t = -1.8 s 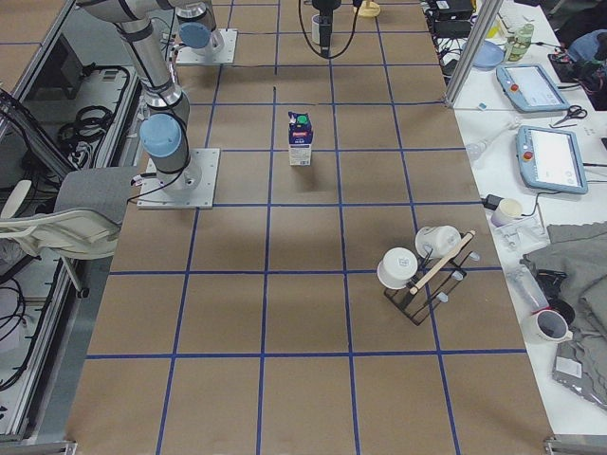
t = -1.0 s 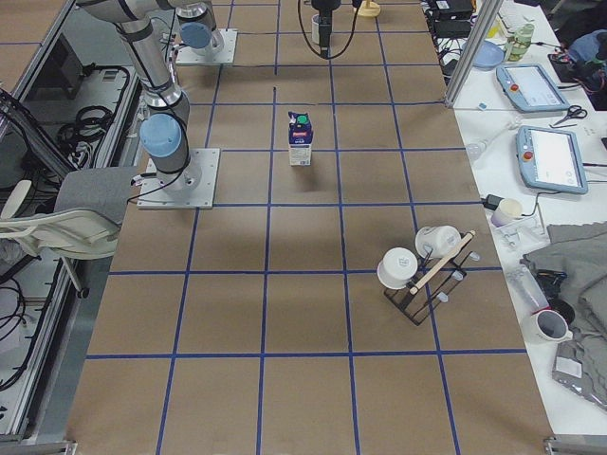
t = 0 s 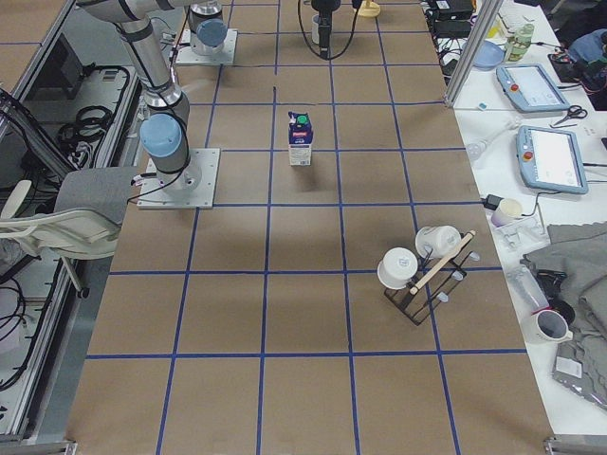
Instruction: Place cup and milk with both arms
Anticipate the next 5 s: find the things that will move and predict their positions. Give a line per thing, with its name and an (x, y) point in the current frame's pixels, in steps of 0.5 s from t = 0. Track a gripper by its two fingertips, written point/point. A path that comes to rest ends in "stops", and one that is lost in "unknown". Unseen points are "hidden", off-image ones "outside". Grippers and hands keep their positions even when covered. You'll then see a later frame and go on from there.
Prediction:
white cup: (321, 28) (321, 29) (321, 29) (322, 29) (335, 40) (352, 61) (367, 81) (367, 85) (368, 89) stops
robot's left gripper: outside/(325, 3) (321, 9)/(321, 18) (323, 18)/(323, 24) (323, 24)/(323, 24) (331, 31)/(332, 31) (356, 45)/(357, 45) (366, 72)/(366, 72) (366, 78)/(367, 79) (367, 58)/(372, 67) (361, 10)/(365, 22) outside
robot's right gripper: (326, 39)/(324, 57) (325, 39)/(324, 57) (325, 40)/(324, 57) (325, 40)/(324, 57) (325, 40)/(324, 58) (325, 40)/(324, 58) (325, 40)/(324, 58) (325, 40)/(324, 58) (326, 42)/(325, 60) (326, 70)/(324, 87) (312, 102)/(311, 120)

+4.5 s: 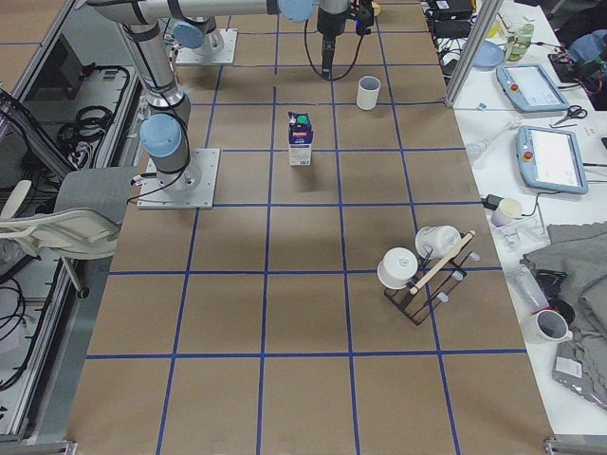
blue and white milk carton: (300, 139) (300, 140) (300, 141) (301, 141) (322, 131) (344, 120) (367, 109) (368, 103) stops
robot's left gripper: (362, 14)/(366, 26) outside outside stops
robot's right gripper: (326, 66)/(325, 84) (313, 100)/(312, 118) (299, 114)/(299, 132) (296, 122)/(296, 132) (312, 114)/(312, 121) (355, 101)/(356, 109) (367, 92)/(368, 100) (366, 85)/(365, 92) (365, 86)/(364, 93) (368, 74)/(367, 91) (359, 42)/(357, 61)

